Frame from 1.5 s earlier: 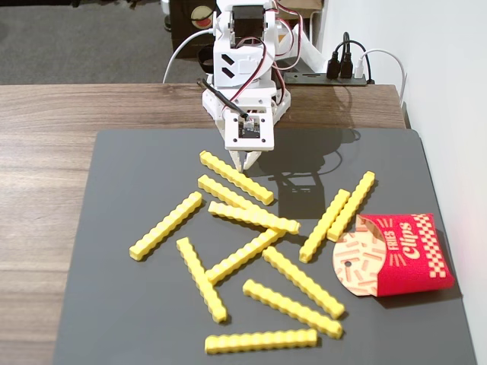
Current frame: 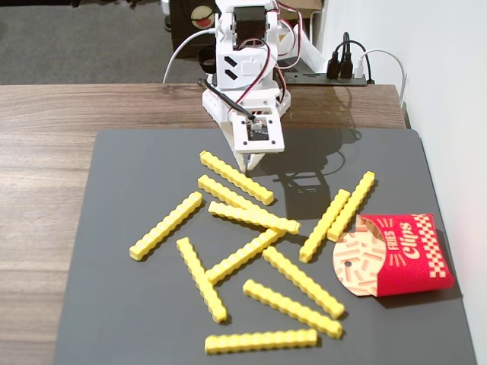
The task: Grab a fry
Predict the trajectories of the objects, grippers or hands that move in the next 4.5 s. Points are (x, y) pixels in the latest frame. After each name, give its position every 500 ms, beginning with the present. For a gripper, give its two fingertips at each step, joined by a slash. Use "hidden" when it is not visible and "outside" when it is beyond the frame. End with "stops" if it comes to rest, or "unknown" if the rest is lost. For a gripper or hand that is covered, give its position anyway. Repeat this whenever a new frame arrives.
yellow crinkle fry: (237, 177) (237, 177) (237, 177) (237, 177) (237, 177) (237, 178) (236, 179) (237, 178) (243, 169) (242, 164)
gripper: (245, 170)/(246, 170) (248, 155)/(248, 155) (237, 140)/(237, 140) (212, 137)/(212, 137) (204, 156)/(224, 147) (206, 166)/(226, 157) (208, 168)/(218, 163) (212, 161)/(218, 159) (229, 152)/(235, 151) (236, 149)/(242, 149)

